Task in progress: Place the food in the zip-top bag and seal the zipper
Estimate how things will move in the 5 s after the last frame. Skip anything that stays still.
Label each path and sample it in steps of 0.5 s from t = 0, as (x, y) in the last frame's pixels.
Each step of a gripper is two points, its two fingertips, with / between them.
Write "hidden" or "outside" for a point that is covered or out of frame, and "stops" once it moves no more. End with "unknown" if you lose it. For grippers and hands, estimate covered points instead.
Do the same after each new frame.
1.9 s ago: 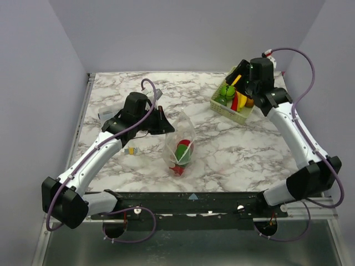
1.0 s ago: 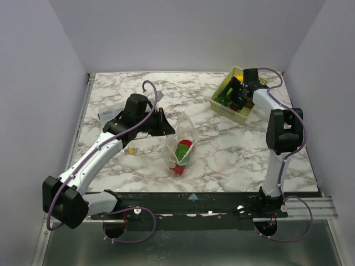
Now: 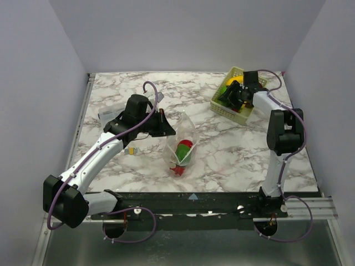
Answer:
green-orange citrus fruit: (223, 100) (230, 100) (205, 110) (185, 129) (180, 146) stops
robot's right gripper: (220, 99)/(227, 106) (229, 98)/(237, 104) (218, 106)/(226, 109) (172, 141)/(181, 138) (179, 148)/(190, 145) (176, 146)/(188, 143) (171, 147)/(188, 143) (177, 135)/(194, 133) (218, 87)/(233, 92) (233, 95)/(241, 97) (233, 108)/(240, 110)

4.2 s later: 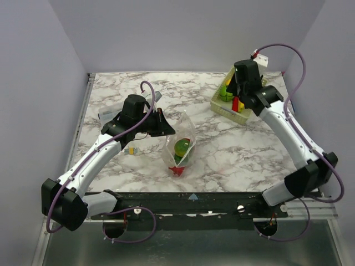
clear zip-top bag: (180, 146) (180, 146) (180, 146) (180, 146) (180, 146) (180, 147) (179, 145) (166, 138) (168, 144) (171, 144) (173, 144)
green-orange citrus fruit: (183, 147) (183, 147) (183, 147) (183, 147) (183, 147) (183, 147) (182, 147) (173, 142) (177, 149) (181, 149) (182, 150)
red chili pepper: (236, 103) (236, 103) (236, 103) hidden (236, 104) (206, 117) (195, 129) (188, 130) (188, 131) (191, 131) (185, 137)
robot's left gripper: (175, 131)/(175, 131) (175, 131)/(175, 131) (176, 132)/(176, 132) (176, 132)/(176, 132) (176, 132)/(176, 132) (176, 132)/(176, 132) (174, 130)/(174, 130) (166, 120)/(166, 120) (175, 125)/(175, 125) (183, 127)/(184, 127) (185, 128)/(185, 128)
robot's right gripper: (232, 86)/(243, 90) (232, 100)/(239, 102) (232, 111)/(239, 113) (233, 113)/(236, 114) (236, 113)/(239, 113) (200, 126)/(204, 126) (204, 144)/(208, 143) (194, 143)/(199, 143) (190, 141)/(195, 140) (196, 135)/(200, 135) (187, 133)/(202, 134)

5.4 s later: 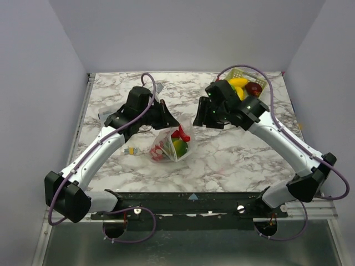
orange-brown kiwi fruit: hidden (250, 103) (250, 103) (250, 103) (250, 103) (249, 100) (240, 98) (208, 125) (183, 137) (177, 134) hidden
robot's left gripper: (179, 124)/(179, 124) (171, 122)/(171, 122) stops
robot's right gripper: (195, 123)/(206, 125) (235, 94)/(245, 98) (245, 91)/(250, 93) (249, 99)/(256, 101) (245, 102)/(255, 103) (245, 101)/(253, 102) (241, 94)/(248, 97) (211, 126)/(215, 127) (180, 140)/(185, 140) (175, 133)/(183, 133) (175, 133)/(184, 134)

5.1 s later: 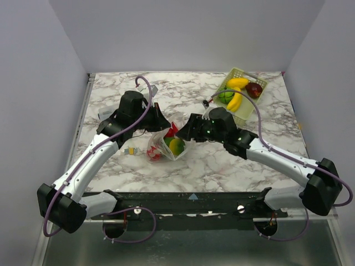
red chili pepper: (177, 130) (179, 132) (179, 132) (179, 132) (181, 135) stops
dark red apple: (254, 90) (254, 90) hidden (254, 91) hidden hidden hidden hidden hidden hidden (220, 119)
small green watermelon: (226, 95) (226, 95) (226, 95) (226, 95) (226, 94) (225, 93) (224, 93) (221, 93) (219, 97) stops
yellow mango: (237, 83) (237, 83) (237, 83) (237, 83) (237, 82) (236, 80) (234, 80) (231, 80) stops
robot's right gripper: (177, 133)/(187, 133) (196, 115)/(208, 117) (232, 86)/(246, 94) (244, 80)/(259, 86) (247, 91)/(263, 90) (247, 86)/(263, 85) (245, 86)/(260, 84) (241, 84)/(255, 82) (241, 84)/(252, 83) (242, 74)/(253, 75) (226, 101)/(235, 107)

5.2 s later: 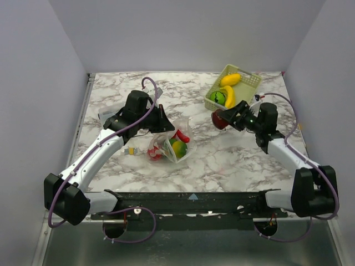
dark red apple: (220, 119) (199, 136) (183, 143) (173, 144) (168, 144) stops
yellow banana: (229, 97) (229, 97) (229, 97) (229, 97) (229, 97) (229, 97) (229, 97) (229, 97) (230, 97) (235, 88) (237, 84)
robot's right gripper: (218, 114)/(224, 120) (198, 131)/(202, 133) (178, 138)/(185, 141) (173, 135)/(182, 139) (176, 137)/(181, 138) (189, 117)/(197, 119) (226, 94)/(236, 100) (228, 96)/(236, 103) (229, 97)/(234, 101) (232, 93)/(237, 96) (240, 82)/(245, 85)

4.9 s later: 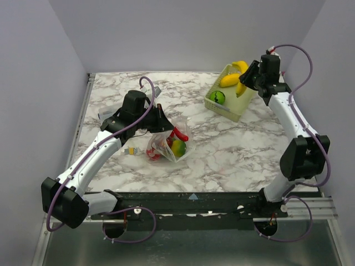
clear zip-top bag: (170, 142) (170, 142) (170, 142) (169, 141) (165, 141) (165, 141) (166, 142) (165, 142) stops
dark red apple: (166, 144) (166, 144) (166, 143) (165, 143) (160, 141) (158, 141) stops
yellow banana: (242, 78) (221, 111) (206, 133) (190, 147) (184, 143) (185, 141) (181, 141) (179, 140) (178, 141) stops
robot's right gripper: (241, 78)/(246, 81) (218, 114)/(223, 115) (212, 139)/(217, 139) (192, 148)/(198, 148) (183, 141)/(190, 141) (183, 137)/(189, 138) (176, 134)/(182, 135) (174, 132)/(180, 133) (173, 132)/(187, 134) (191, 147)/(201, 148) (184, 145)/(188, 145)

